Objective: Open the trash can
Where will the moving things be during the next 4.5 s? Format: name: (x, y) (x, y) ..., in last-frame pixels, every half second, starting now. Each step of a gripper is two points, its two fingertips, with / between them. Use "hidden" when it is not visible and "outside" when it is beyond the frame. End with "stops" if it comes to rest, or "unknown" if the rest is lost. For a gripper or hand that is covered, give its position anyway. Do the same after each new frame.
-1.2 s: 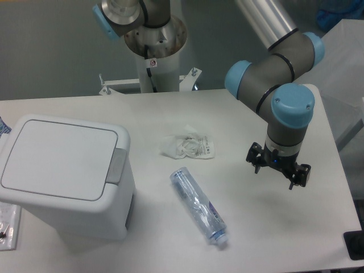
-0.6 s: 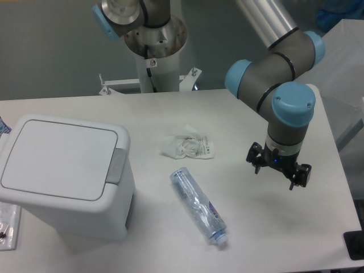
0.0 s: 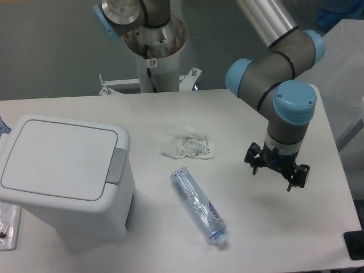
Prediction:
white trash can lid: (59, 159) (59, 159) (59, 159) (59, 159) (59, 159) (59, 159) (42, 150) (25, 141) (8, 132) (8, 132)
gripper: (289, 187)/(258, 172) (283, 190)/(248, 183) (284, 197)/(248, 193) (261, 209)/(220, 207) (189, 186)/(146, 176) (174, 180)/(131, 169) (164, 182)/(122, 173) (164, 183)/(123, 174) (200, 193)/(156, 186) (258, 205)/(219, 202)

